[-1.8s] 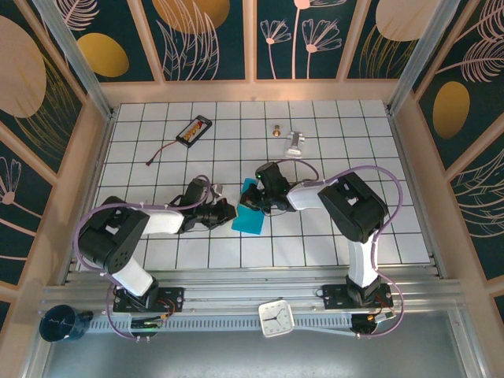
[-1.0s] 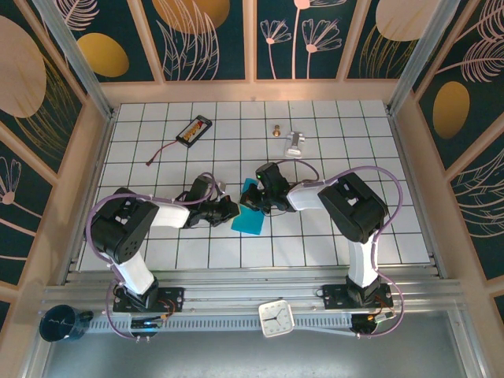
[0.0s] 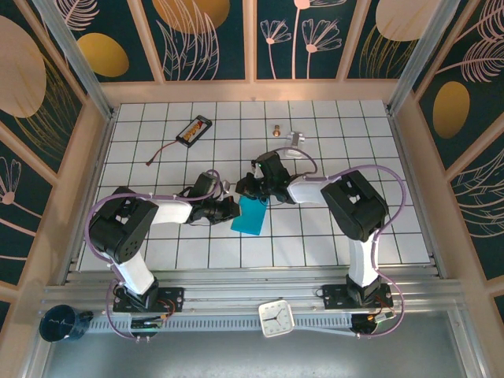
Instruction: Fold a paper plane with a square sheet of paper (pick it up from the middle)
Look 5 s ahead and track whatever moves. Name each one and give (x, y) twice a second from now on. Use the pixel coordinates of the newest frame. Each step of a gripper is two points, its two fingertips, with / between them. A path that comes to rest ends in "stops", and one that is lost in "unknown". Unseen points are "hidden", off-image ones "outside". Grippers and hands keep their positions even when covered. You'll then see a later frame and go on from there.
robot's left gripper: (238, 214)/(238, 214) (238, 215)/(238, 215) (238, 216)/(238, 216) (238, 215)/(238, 215) (238, 215)/(238, 215) (238, 215)/(238, 215) (238, 214)/(238, 214) (236, 212)/(236, 212) (239, 199)/(239, 199) (241, 201)/(241, 201) (237, 210)/(237, 210)
robot's right gripper: (236, 191)/(237, 191) (240, 197)/(240, 197) (244, 190)/(244, 190) (244, 186)/(244, 186) (248, 179)/(248, 179) (262, 168)/(262, 168) (242, 182)/(242, 182) (245, 188)/(245, 188) stops

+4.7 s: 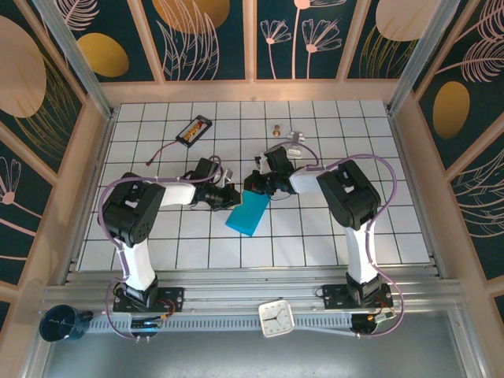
folded blue paper: (251, 208) (251, 208) (251, 208) (251, 208) (252, 208) (252, 208) (252, 208) (253, 208) (249, 216) stops
robot's left gripper: (241, 203)/(241, 203) (234, 214)/(234, 214) (228, 223)/(228, 223) (226, 228)/(226, 228) (228, 221)/(232, 220) (231, 220)/(236, 218) (242, 229)/(247, 228) (246, 201)/(247, 200) (241, 213)/(241, 213) (240, 218)/(240, 218) (240, 218)/(240, 218)
robot's right gripper: (245, 188)/(245, 188) (245, 188)/(245, 188) (245, 189)/(245, 189) (245, 189)/(245, 189) (243, 191)/(243, 191) (259, 183)/(262, 183) (274, 194)/(278, 195) (263, 229)/(269, 230) (259, 228)/(265, 229) (259, 239)/(265, 241) (256, 240)/(262, 243)

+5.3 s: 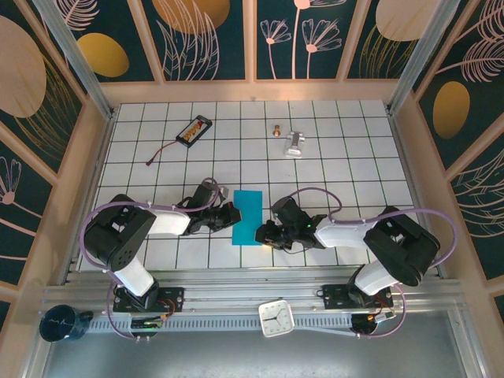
folded blue paper: (247, 217) (247, 217) (247, 217) (247, 217) (247, 217) (248, 218) (249, 219) (250, 220) (250, 220) (250, 220) (257, 225)
robot's left gripper: (240, 218)/(240, 218) (240, 218)/(240, 218) (240, 218)/(240, 218) (240, 218)/(240, 218) (240, 218)/(240, 218) (240, 218)/(240, 218) (238, 209)/(246, 209) (247, 226)/(261, 240) (252, 228)/(262, 239) (257, 233)/(258, 233) (262, 237)/(262, 237)
robot's right gripper: (257, 239)/(263, 242) (259, 239)/(265, 241) (257, 238)/(263, 240) (255, 235)/(260, 237) (254, 226)/(259, 229) (257, 214)/(258, 215) (259, 217)/(259, 217) (261, 217)/(261, 217) (261, 217)/(261, 217) (261, 217)/(261, 217) (266, 213)/(270, 217)

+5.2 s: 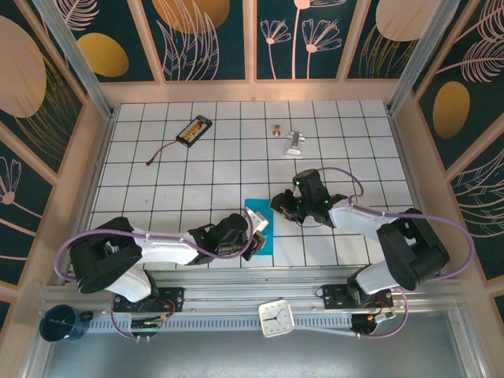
robot's left gripper: (264, 239)/(264, 239) (264, 236)/(264, 236) (261, 232)/(261, 232) (257, 229)/(257, 229) stops
robot's right gripper: (271, 207)/(276, 210) (264, 205)/(266, 206) stops

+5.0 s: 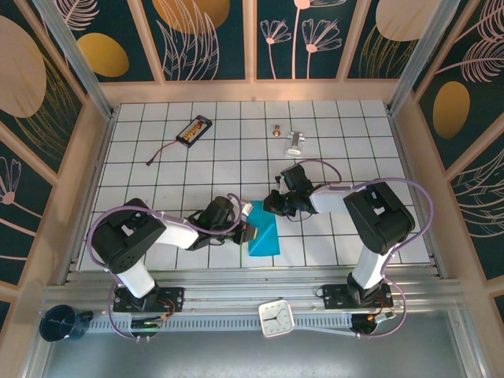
robot's right gripper: (264, 209)/(266, 209) (263, 206)/(267, 207) (271, 218)/(274, 220) (257, 244)/(257, 244) (250, 245)/(250, 245) (250, 248)/(250, 248) (251, 251)/(251, 251) (250, 258)/(250, 258) (254, 242)/(254, 242) (254, 246)/(254, 246) (251, 255)/(251, 255)

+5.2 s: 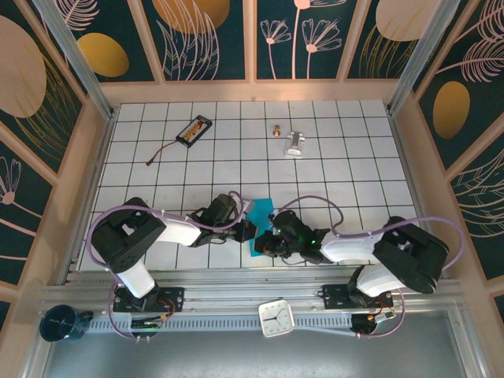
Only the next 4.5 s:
robot's right gripper: (254, 247)/(254, 247) (263, 228)/(263, 228) (266, 231)/(266, 231) (267, 228)/(268, 228) (264, 233)/(264, 233) (271, 228)/(271, 228) (267, 226)/(267, 226) (270, 223)/(270, 223) (264, 229)/(264, 229) (265, 231)/(265, 231)

